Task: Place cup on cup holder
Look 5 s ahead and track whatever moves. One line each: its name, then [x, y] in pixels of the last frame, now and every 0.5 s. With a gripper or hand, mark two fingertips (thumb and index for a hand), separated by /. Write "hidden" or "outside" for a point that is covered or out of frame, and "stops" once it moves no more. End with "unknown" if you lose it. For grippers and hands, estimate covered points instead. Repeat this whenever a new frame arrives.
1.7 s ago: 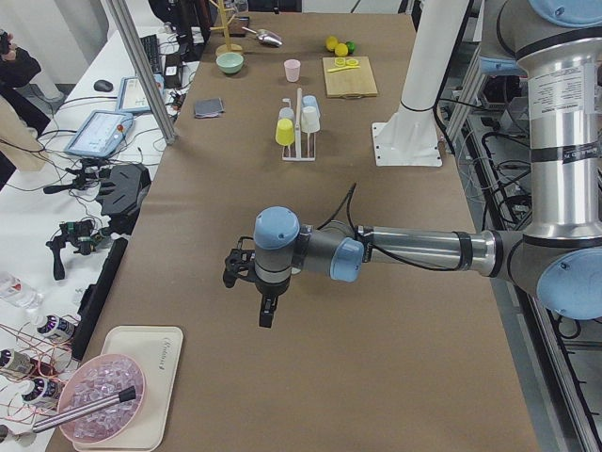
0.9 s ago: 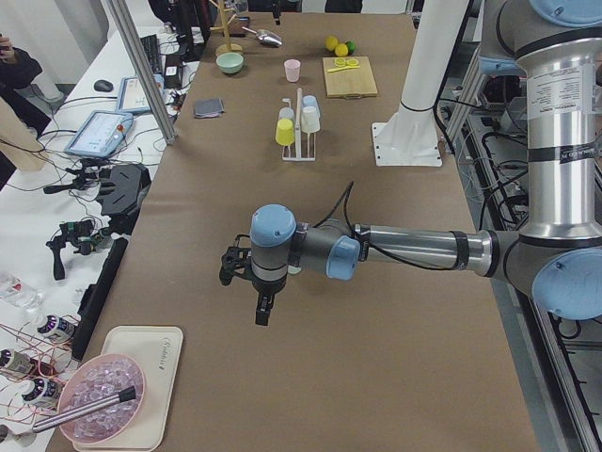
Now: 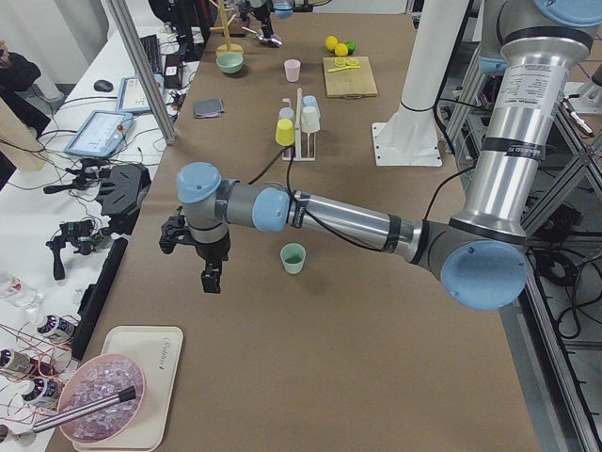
robot's left gripper: [218, 294]/[226, 264] [199, 284]/[204, 256] [210, 285]/[213, 259] [226, 278]/[227, 253] [241, 260]/[238, 236] [260, 261]/[258, 238] [274, 272]/[272, 249] [276, 273]/[275, 250] [280, 270]/[278, 247] [290, 273]/[288, 252] [297, 271]/[295, 255]
robot's right gripper: [271, 49]/[271, 40] [272, 63]/[272, 54] [278, 71]/[278, 61] [280, 78]/[280, 69] [281, 81]/[281, 72] [280, 83]/[280, 74] [282, 82]/[282, 73] [286, 83]/[286, 74] [289, 85]/[289, 76] stops

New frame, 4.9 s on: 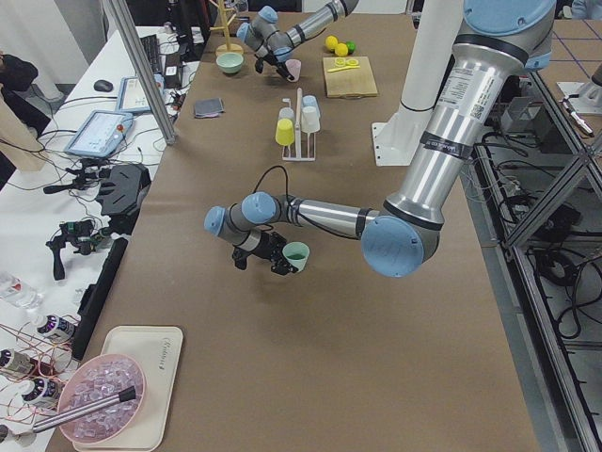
light green cup: [295, 257] [274, 255] [252, 252] [223, 234] [191, 210] [185, 178] [214, 137] [243, 95] [264, 83] [280, 94] [296, 104]
pink cup: [293, 70] [290, 67] [288, 65] [283, 62] [276, 60] [271, 55] [270, 47] [269, 39] [270, 41] [273, 51] [277, 60]
hand on the left: outside outside [87, 64]/[86, 73] [93, 69]/[94, 77] [101, 75]/[107, 82] [106, 79]/[114, 86] stops
hand on the right: outside outside [83, 21]/[90, 30] [91, 22]/[99, 30] [103, 23]/[111, 31] [110, 24]/[118, 31] stops
robot's left gripper: [296, 272]/[294, 254] [292, 270]/[289, 255] [255, 270]/[253, 252] [214, 262]/[214, 243] [186, 235]/[187, 215] [157, 182]/[162, 161] [164, 124]/[174, 104] [222, 83]/[234, 67] [265, 91]/[275, 77] [285, 112]/[294, 98] [290, 116]/[298, 102]
robot's right gripper: [292, 84]/[293, 75] [294, 85]/[294, 78] [291, 82]/[292, 76] [283, 76]/[281, 74] [275, 76]/[270, 80] [273, 60]/[265, 69] [275, 45]/[263, 54] [275, 40]/[262, 46] [279, 41]/[265, 44] [287, 54]/[273, 54] [288, 62]/[274, 60]

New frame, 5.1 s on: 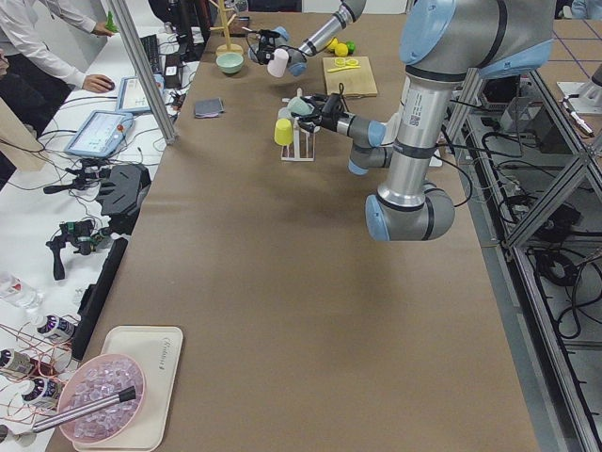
light green cup: [300, 107] [300, 109] [301, 110] [302, 114] [309, 133] hidden hidden [309, 133] stops
pink cup: [277, 63] [279, 69] [280, 75] [282, 81] [284, 87] [285, 94] [286, 102] stops
hand on the right: [109, 27]/[116, 34] [112, 30]/[119, 36] [115, 32]/[122, 37] [118, 34]/[124, 39] [119, 39]/[125, 42] stops
robot's left gripper: [290, 113]/[298, 99] [292, 112]/[300, 98] [292, 114]/[300, 101] [291, 116]/[299, 102] [291, 118]/[302, 100] [271, 114]/[282, 97] [222, 120]/[231, 104] [181, 160]/[191, 145] [175, 213]/[185, 196] [197, 258]/[204, 236] [226, 302]/[235, 277]
robot's right gripper: [288, 65]/[273, 62] [288, 72]/[274, 69] [290, 78]/[276, 76] [291, 83]/[277, 81] [294, 87]/[279, 86] [296, 90]/[282, 89] [297, 89]/[278, 88] [288, 76]/[267, 76] [271, 54]/[252, 66] [246, 38]/[239, 60] [244, 64]/[247, 82]

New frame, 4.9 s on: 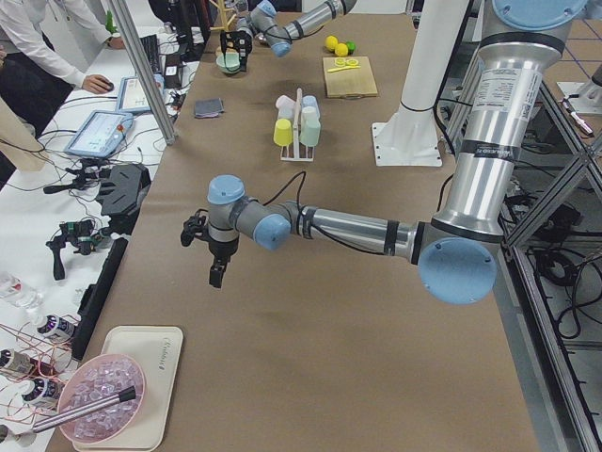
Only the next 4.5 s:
robot's left gripper: [219, 290]/[228, 266] [238, 328]/[249, 300] [254, 342]/[259, 312] [252, 339]/[259, 309] [250, 340]/[258, 309] [257, 337]/[263, 306] [276, 334]/[280, 302] [290, 337]/[290, 306] [288, 345]/[289, 314] [286, 344]/[288, 313]
robot's right gripper: [242, 57]/[243, 77] [255, 74]/[262, 86] [281, 78]/[286, 82] [297, 70]/[296, 72] [308, 60]/[301, 62] [315, 52]/[308, 52] [310, 41]/[306, 38] [302, 30]/[301, 22] [298, 23]/[299, 15] [297, 22]/[299, 14]

